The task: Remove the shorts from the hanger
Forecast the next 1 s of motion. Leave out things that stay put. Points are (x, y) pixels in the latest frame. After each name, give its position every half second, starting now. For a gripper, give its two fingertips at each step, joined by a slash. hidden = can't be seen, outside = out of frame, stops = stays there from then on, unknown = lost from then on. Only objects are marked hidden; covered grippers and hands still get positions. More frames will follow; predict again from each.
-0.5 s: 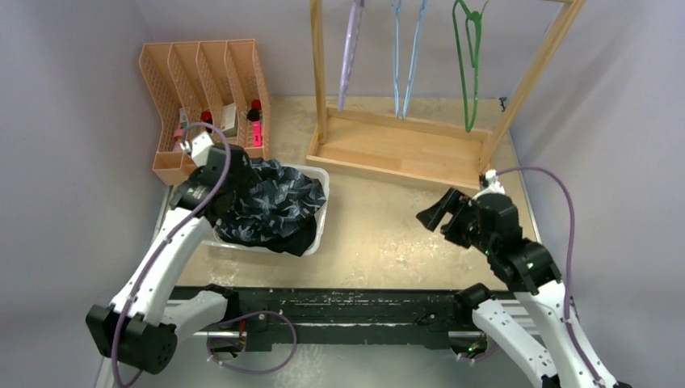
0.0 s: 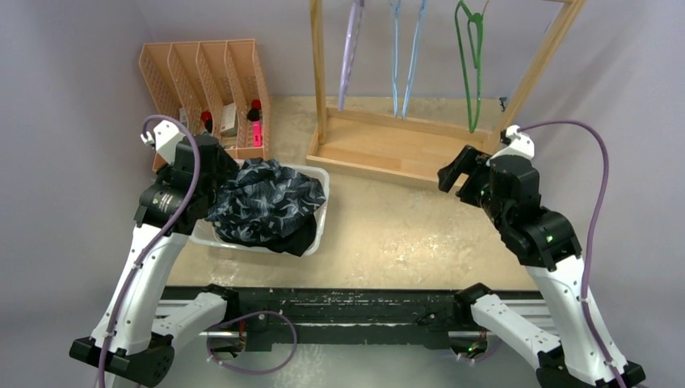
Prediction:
robot's left gripper: (202, 178)/(225, 159) (177, 180)/(204, 158) (167, 173)/(198, 152)
robot's right gripper: (441, 171)/(470, 182) (466, 132)/(503, 139) (459, 96)/(502, 104)

